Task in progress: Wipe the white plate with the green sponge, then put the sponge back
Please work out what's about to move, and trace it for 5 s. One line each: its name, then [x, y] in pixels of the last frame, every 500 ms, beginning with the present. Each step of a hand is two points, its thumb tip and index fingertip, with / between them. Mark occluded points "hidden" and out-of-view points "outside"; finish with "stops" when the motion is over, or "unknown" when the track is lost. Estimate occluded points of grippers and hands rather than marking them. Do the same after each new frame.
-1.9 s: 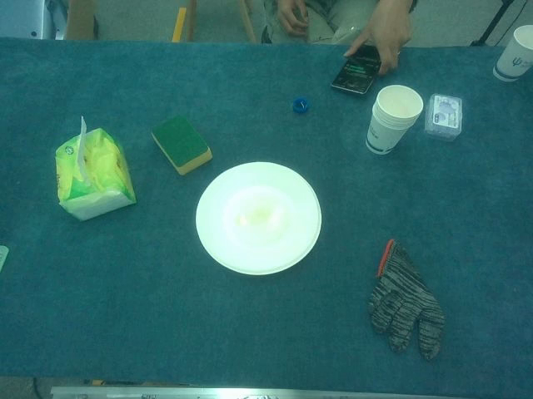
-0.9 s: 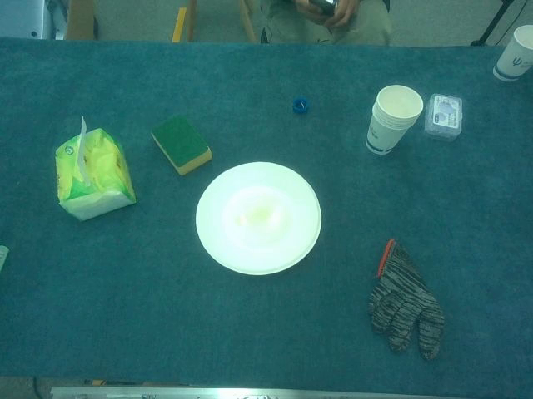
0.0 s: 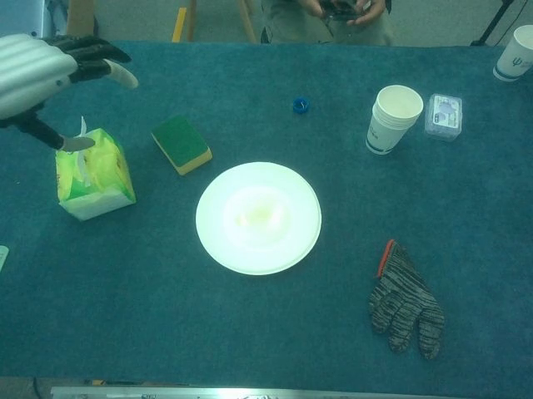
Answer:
green and yellow sponge: [182, 145] [182, 145] [182, 145] [182, 145] [182, 145] [182, 145] [182, 144] [181, 138] [185, 160] [212, 211] [238, 238]
black smartphone: [340, 10] [335, 7] [333, 6] [331, 6] [331, 6] [331, 3] [326, 4] stops
silver five-fingered robot hand: [92, 142]/[136, 85] [127, 147]/[170, 102] [141, 146]/[185, 107] [151, 146]/[193, 113] [155, 150]/[194, 123] [161, 150]/[195, 126] [162, 150]/[192, 128] [160, 147]/[191, 119] [162, 169]/[198, 138] [185, 217]/[227, 188] [212, 243]/[253, 215]
human hand on the left: [321, 11]/[331, 17] [316, 11]/[326, 16] [314, 9]/[326, 14] [313, 9]/[324, 14] [314, 9]/[324, 14] [314, 7]/[325, 11] [311, 8]/[321, 12] stops
human hand on the right: [359, 8]/[349, 22] [354, 9]/[343, 21] [348, 8]/[339, 17] [349, 8]/[337, 18] [349, 8]/[336, 19] [346, 5]/[335, 14] [343, 6]/[331, 17] stops

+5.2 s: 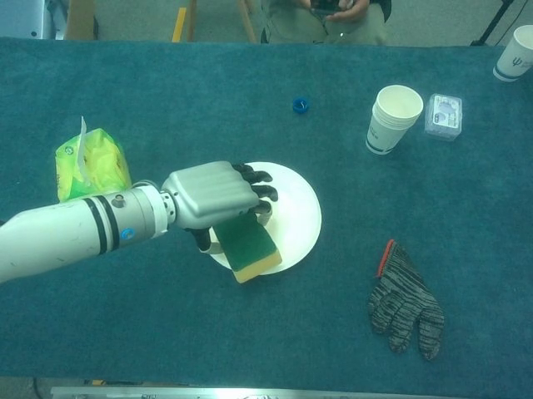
green and yellow sponge: [246, 244] [259, 251] [254, 232] [244, 210] [256, 226] [265, 222] [255, 186] [251, 166] [252, 162] [249, 167] [246, 183]
white plate: [259, 218] [259, 218] [258, 217] [255, 208] [255, 207] [255, 203] [251, 188] [245, 176] stops
silver five-fingered robot hand: [220, 249]/[261, 222] [232, 252]/[274, 227] [227, 235]/[265, 208] [222, 224]/[260, 193] [231, 236]/[271, 207] [241, 233]/[279, 202] [235, 206]/[272, 172] [228, 182]/[264, 148] [230, 179]/[264, 144] [226, 180]/[260, 147] [221, 191]/[257, 159]
human hand on the left: [310, 7]/[321, 12] [306, 9]/[318, 13] [307, 9]/[318, 14] [308, 9]/[319, 14] [308, 9]/[319, 14] [308, 8]/[319, 14] [310, 8]/[320, 12] [306, 9]/[317, 14] [304, 5]/[313, 13] [308, 4]/[313, 11] [323, 4]/[325, 12]
human hand on the right: [341, 6]/[327, 17] [337, 7]/[325, 21] [340, 8]/[325, 21] [341, 8]/[325, 21] [341, 8]/[326, 21] [340, 7]/[326, 20] [343, 6]/[329, 16] [340, 8]/[325, 20] [338, 7]/[322, 20] [337, 4]/[323, 14] [352, 6]/[351, 15]

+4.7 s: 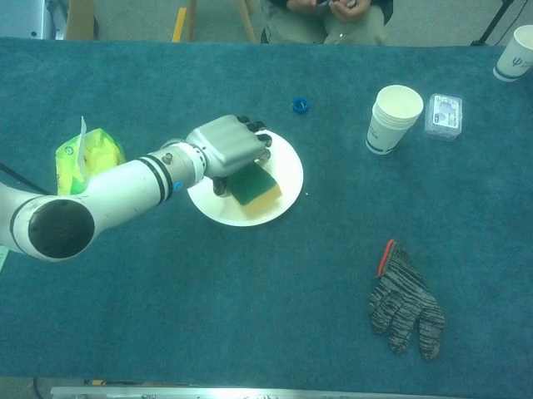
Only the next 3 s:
green and yellow sponge: [252, 187] [242, 180] [216, 165] [179, 138] [174, 134] [177, 140] [177, 140]
black smartphone: [331, 0] hidden hidden hidden [313, 5] hidden hidden
silver five-fingered robot hand: [227, 194]/[262, 162] [217, 189]/[254, 157] [191, 176]/[228, 144] [155, 151]/[189, 118] [147, 133]/[181, 84] [123, 116]/[153, 45] [59, 110]/[73, 22]
human hand on the left: [316, 3]/[321, 11] [328, 4]/[327, 12] [335, 3]/[331, 12] [337, 1]/[331, 7] [312, 5]/[323, 14] [320, 4]/[339, 8] [328, 7]/[329, 15]
human hand on the right: [340, 3]/[331, 6] [360, 8]/[364, 20] [372, 11]/[384, 29] [374, 11]/[382, 25] [385, 25]/[389, 33] [393, 12]/[392, 21] [374, 6]/[375, 13]

